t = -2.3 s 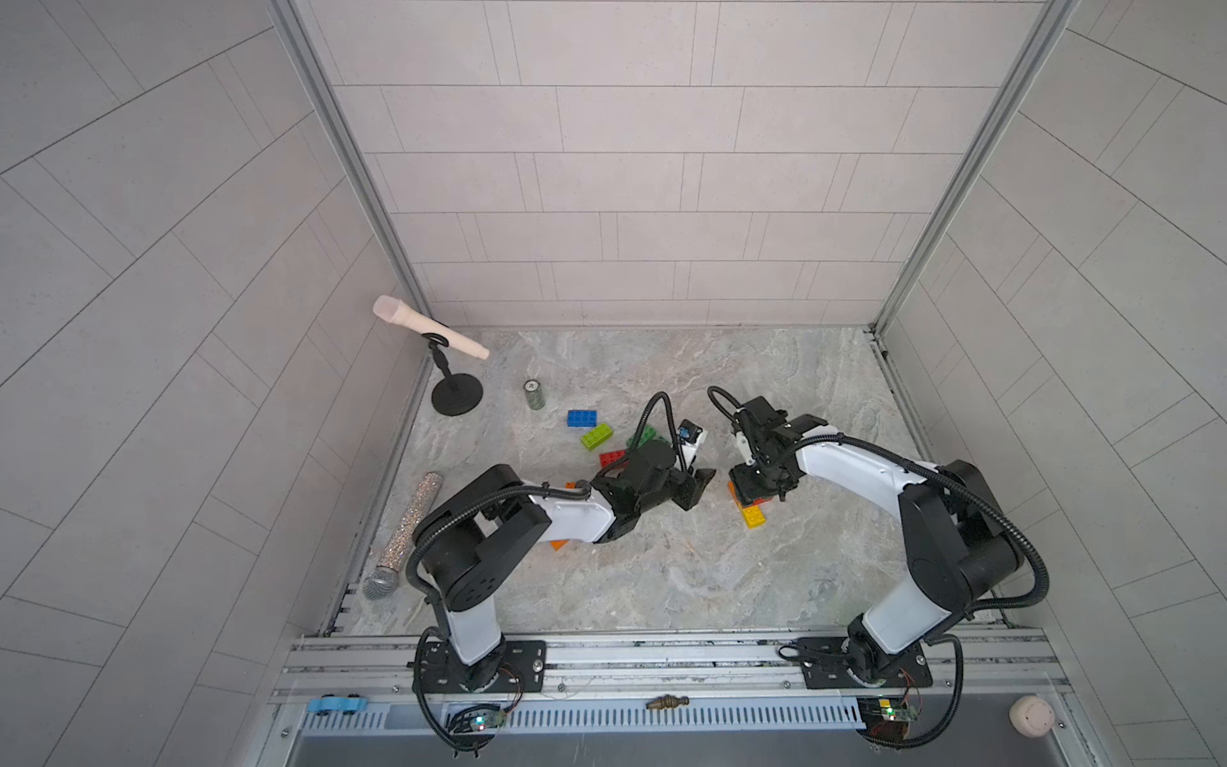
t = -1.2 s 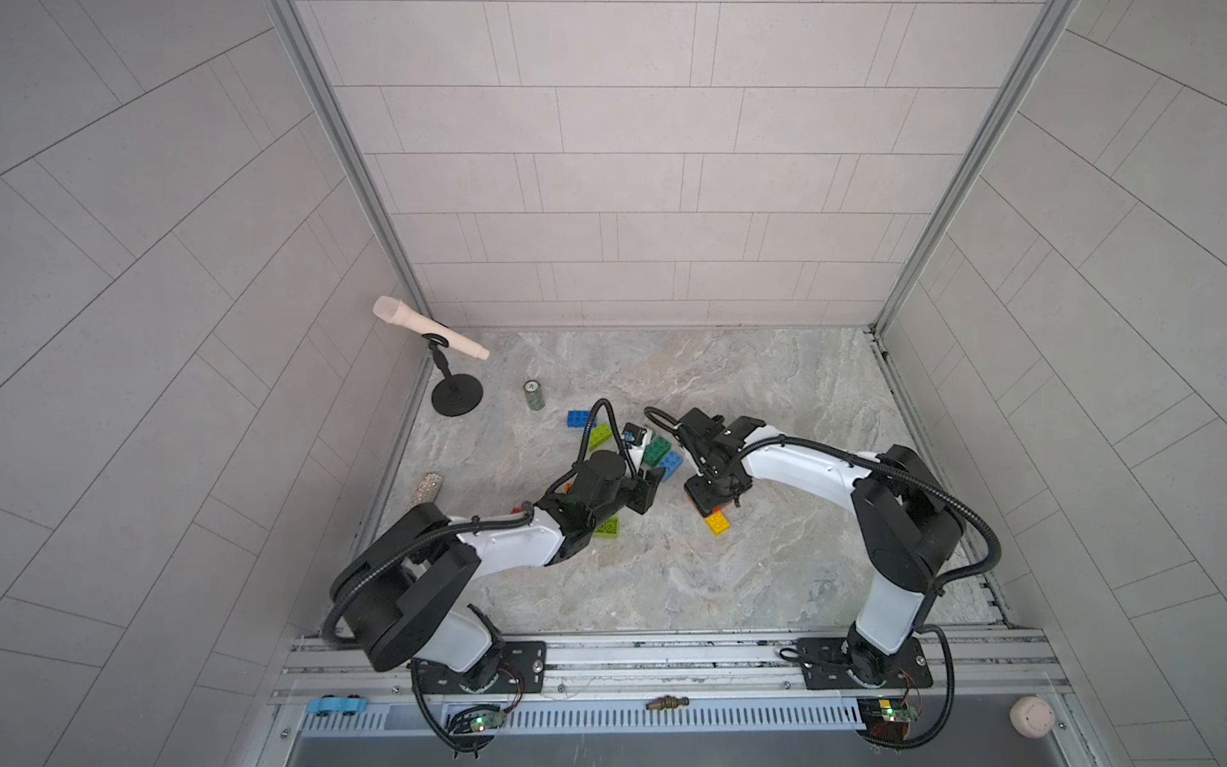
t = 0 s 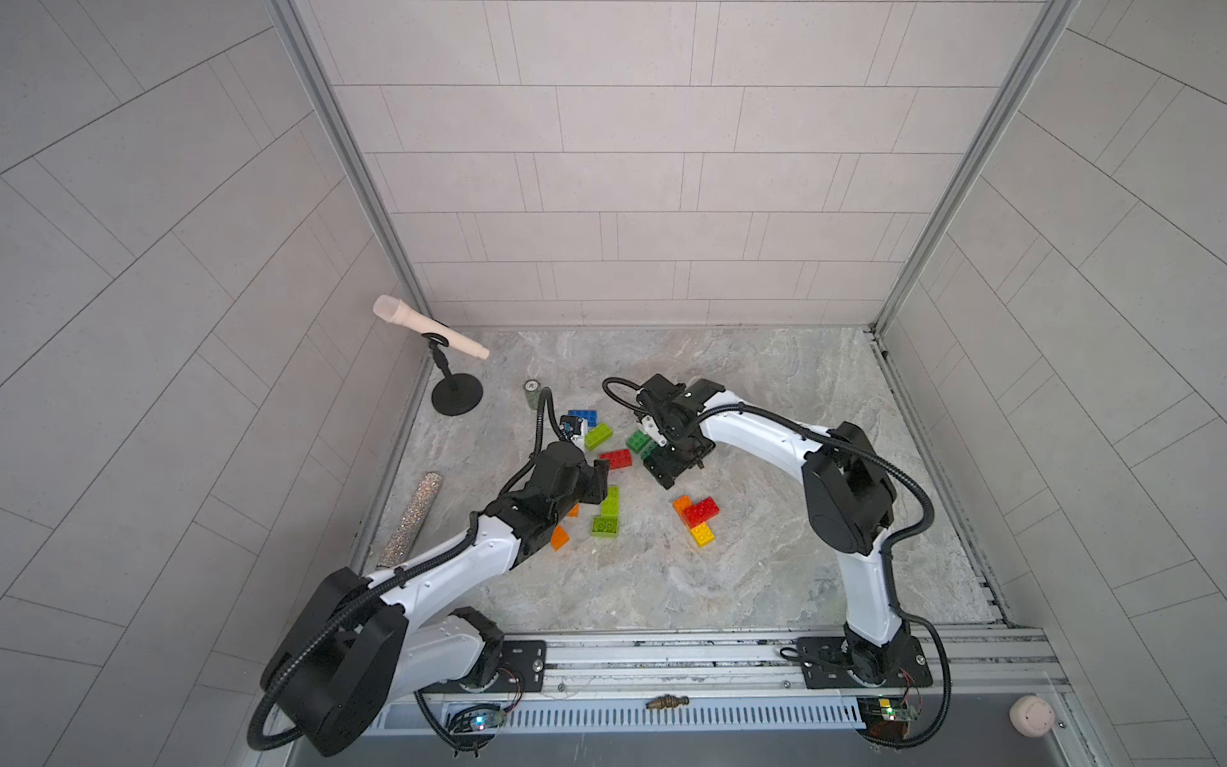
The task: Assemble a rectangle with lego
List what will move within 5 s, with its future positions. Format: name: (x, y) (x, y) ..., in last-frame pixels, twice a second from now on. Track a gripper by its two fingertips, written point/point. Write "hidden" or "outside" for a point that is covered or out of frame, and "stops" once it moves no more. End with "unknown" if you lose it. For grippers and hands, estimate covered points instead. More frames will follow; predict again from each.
left gripper: (608, 466)/(600, 502) (615, 472)/(606, 508) (619, 474)/(606, 510) (619, 471)/(607, 507) (639, 484)/(624, 520) (665, 504)/(646, 539) (661, 499)/(642, 535) stops
right gripper: (658, 481)/(683, 462) (660, 472)/(681, 456) (660, 472)/(681, 456) (672, 470)/(694, 455) (692, 503)/(715, 488) (715, 548)/(738, 533) (706, 546)/(729, 531) stops

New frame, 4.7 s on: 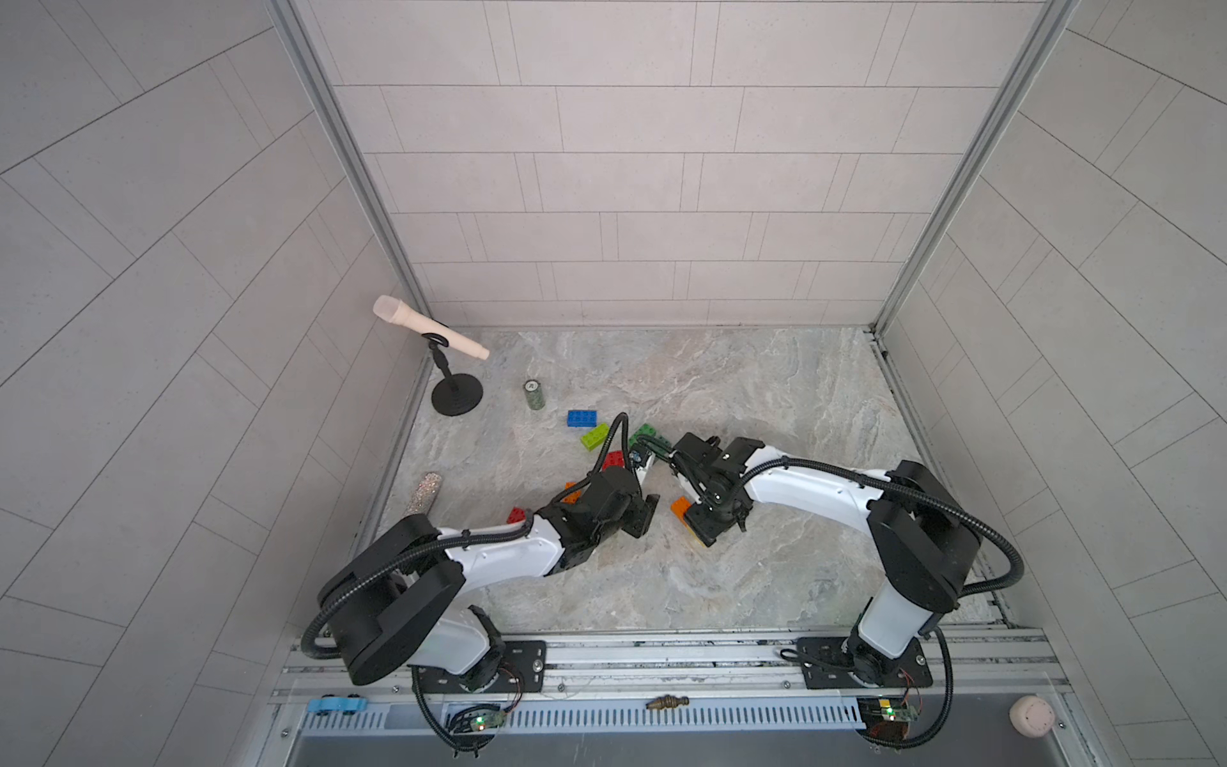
left gripper: (658, 497)/(640, 535) (652, 495)/(635, 533) (633, 474)/(621, 510) (610, 458)/(602, 495) (616, 466)/(606, 502) stops
right gripper: (704, 543)/(729, 527) (700, 543)/(725, 527) (711, 548)/(732, 531) (702, 504)/(729, 487) (670, 480)/(698, 463) (644, 460)/(673, 443) stops

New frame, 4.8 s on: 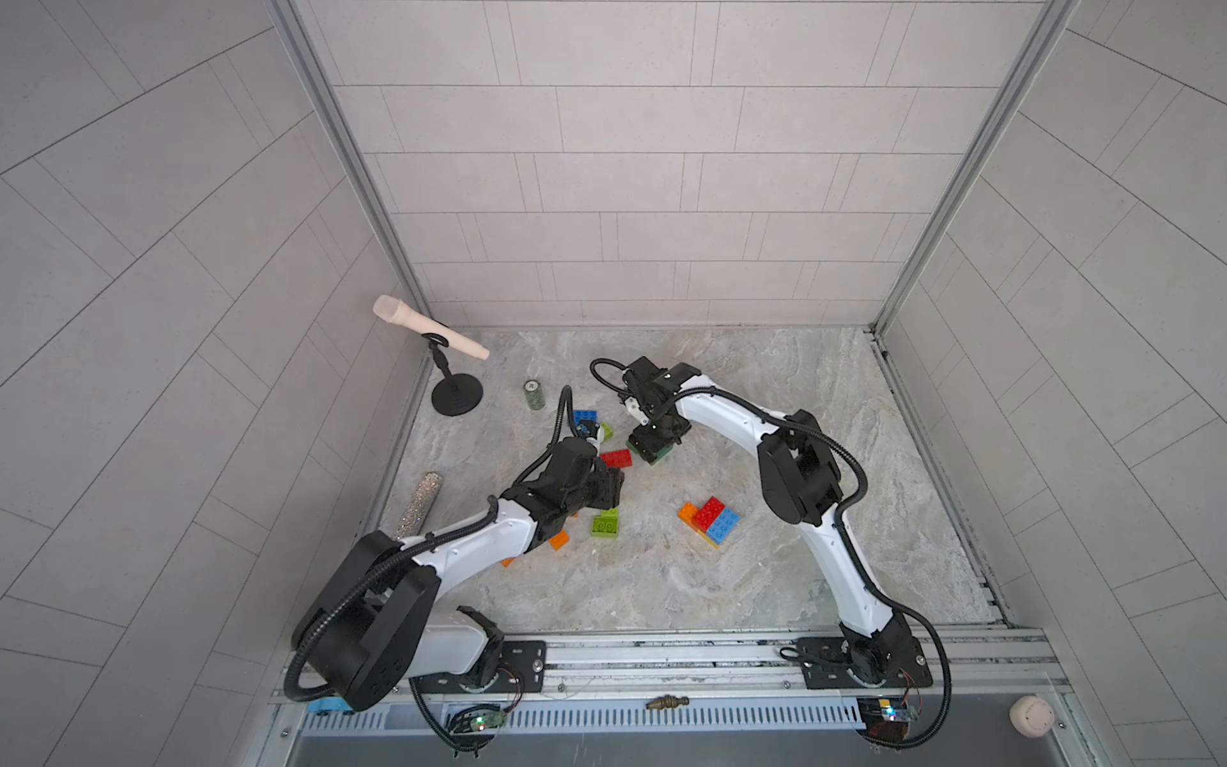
dark green lego brick: (658, 451) (658, 451) hidden hidden hidden hidden hidden hidden hidden (692, 504) (692, 504)
left gripper: (623, 472)/(612, 506) (623, 474)/(612, 508) (650, 485)/(633, 522) (648, 489)/(631, 525) (648, 489)/(631, 525) (646, 487)/(629, 524) (641, 483)/(625, 521) (629, 480)/(616, 520) (620, 481)/(609, 520) (629, 481)/(618, 518) (686, 481)/(678, 506)
right gripper: (646, 460)/(669, 441) (648, 462)/(671, 445) (677, 483)/(700, 466) (683, 514)/(704, 495) (684, 515)/(705, 496) (684, 516)/(705, 497) (681, 517)/(704, 498) (679, 520)/(701, 500) (681, 519)/(704, 498) (702, 500)/(724, 490) (741, 499)/(741, 522)

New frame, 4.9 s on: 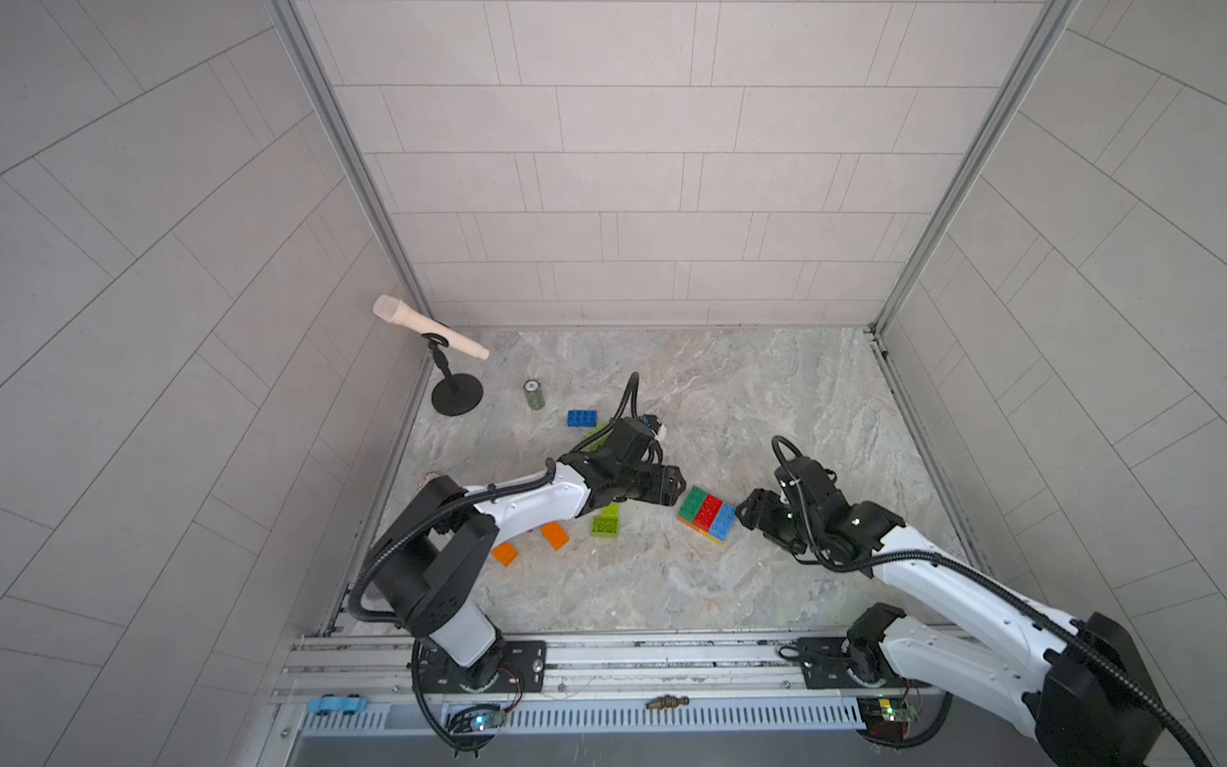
red lego brick: (707, 512) (710, 508) (713, 505) (715, 503) (729, 495) (764, 477) (784, 466) hidden hidden (790, 464) hidden
yellow lego brick: (715, 527) (720, 520) (724, 513) (727, 509) (742, 501) (776, 484) (796, 472) (798, 471) (799, 470) (800, 470) hidden
orange lego brick: (694, 516) (698, 516) (701, 516) (704, 512) (719, 502) (753, 484) (773, 473) stops
light blue lego brick: (723, 520) (726, 512) (730, 503) (732, 500) (746, 493) (781, 476) (801, 464) hidden hidden (803, 460) hidden
dark green lego brick: (692, 504) hidden hidden (697, 505) (711, 495) (747, 477) (767, 466) hidden hidden (773, 466) (773, 466)
left gripper: (684, 479)/(675, 504) (693, 487)/(690, 511) (702, 496)/(705, 519) (696, 495)/(701, 518) (711, 485)/(715, 506) (747, 467)/(750, 488) (756, 456)/(761, 477) (701, 454)/(701, 476) (646, 453)/(641, 476) (608, 462)/(604, 491) (610, 489)/(602, 520)
right gripper: (744, 500)/(742, 523) (732, 491)/(739, 516) (720, 482)/(737, 509) (734, 490)/(738, 511) (748, 484)/(751, 503) (783, 467)/(787, 486) (795, 457)/(801, 473) (764, 468)/(783, 481) (733, 479)/(765, 489) (732, 470)/(767, 476) (694, 487)/(730, 489)

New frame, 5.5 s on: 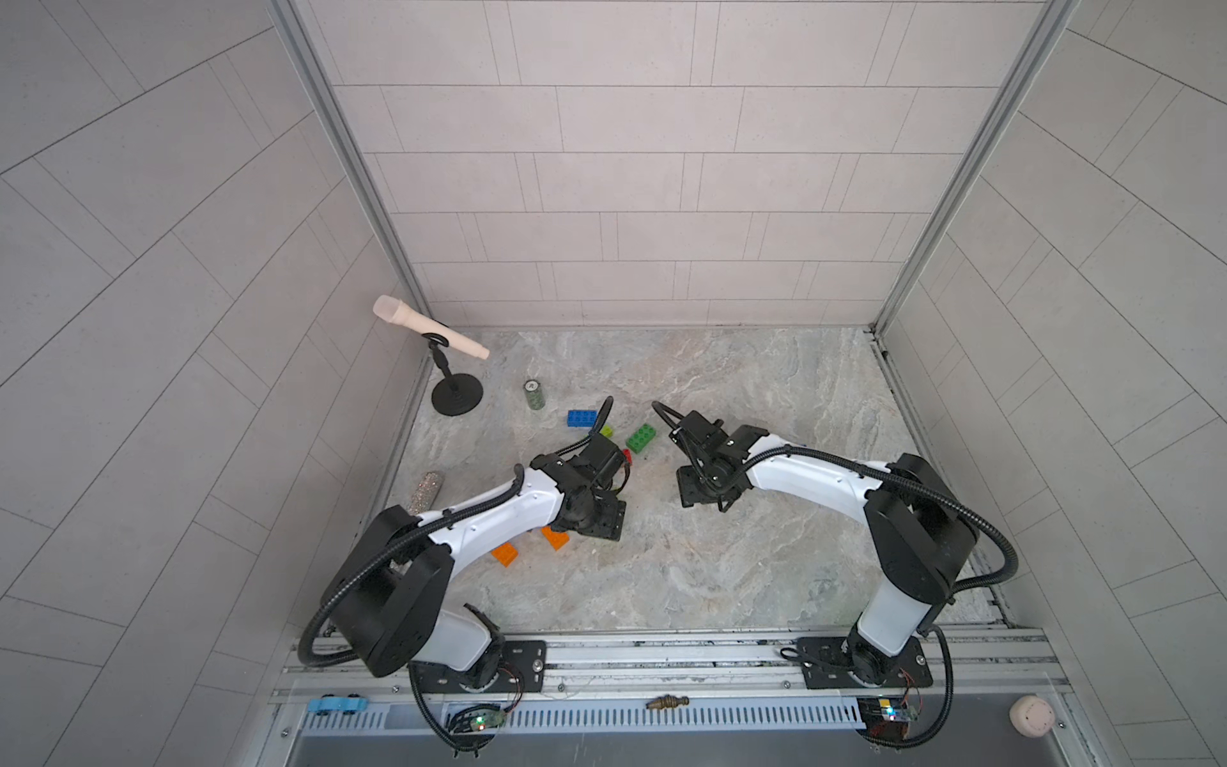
lime green lego brick: hidden hidden (644, 443) (657, 441) (665, 438) (669, 437) hidden (702, 495) (700, 493) stops
left gripper: (623, 508)/(615, 537) (623, 505)/(615, 534) (640, 461)/(629, 482) (666, 429)/(648, 448) (675, 428)/(654, 447) (667, 429)/(648, 450) (608, 437)/(599, 458) (568, 460)/(565, 486) (555, 481)/(552, 510) (566, 509)/(544, 529) (572, 525)/(543, 541)
right gripper: (684, 504)/(721, 502) (687, 508)/(724, 506) (684, 490)/(711, 508) (678, 455)/(682, 483) (675, 435)/(662, 455) (673, 440)/(671, 454) (690, 471)/(707, 470) (690, 495)/(716, 484) (683, 502)/(716, 486) (688, 492)/(724, 481) (693, 495)/(728, 485)

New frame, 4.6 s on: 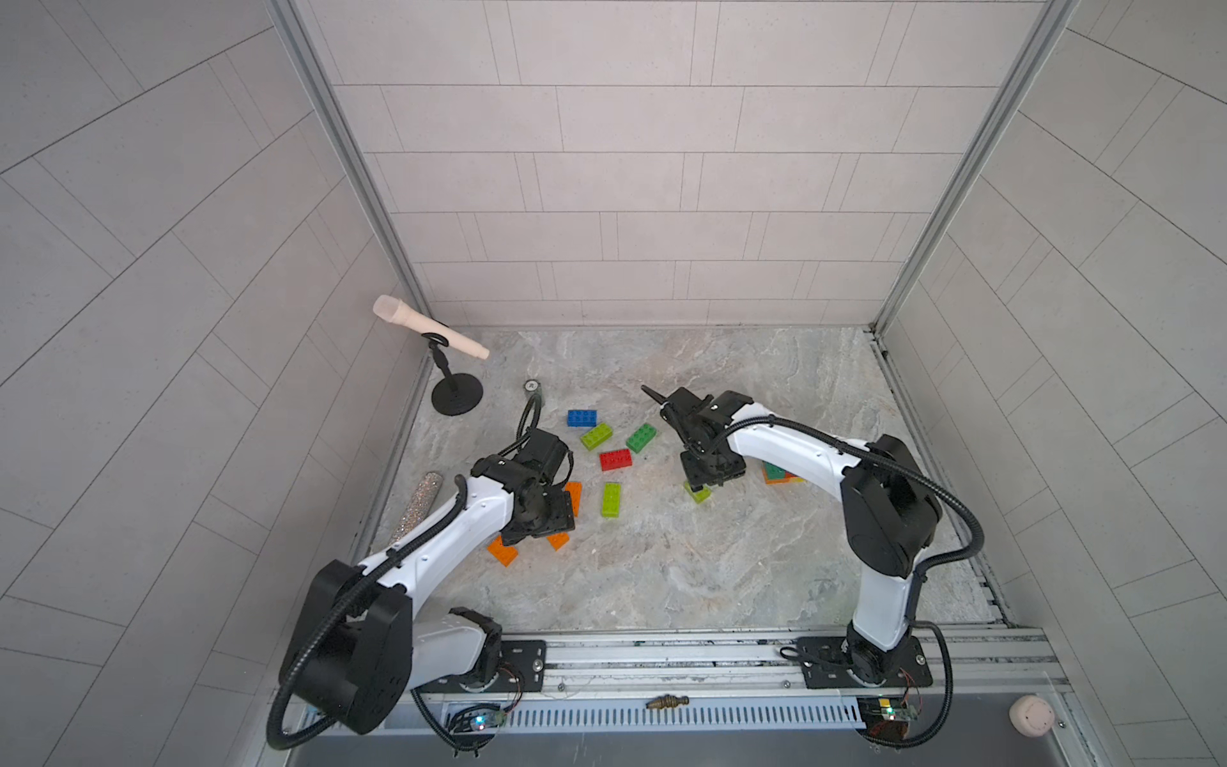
orange lego brick: (554, 535) (554, 535) (554, 535) hidden hidden (683, 505) (696, 506) stops
left gripper: (569, 516)/(543, 533) (573, 527)/(543, 543) (571, 532)/(543, 545) (590, 528)/(561, 542) (648, 511)/(618, 527) (695, 497)/(662, 515) (688, 493)/(648, 511) (608, 483)/(573, 504) (612, 489)/(577, 506) (619, 488)/(584, 503) (621, 487)/(587, 502)
right gripper: (690, 489)/(727, 479) (694, 497)/(729, 487) (683, 494)/(716, 484) (675, 482)/(705, 473) (692, 474)/(722, 469) (713, 472)/(744, 471) (706, 479)/(737, 476) (677, 477)/(706, 470) (673, 483)/(700, 474) (686, 500)/(715, 488) (686, 505)/(714, 494)

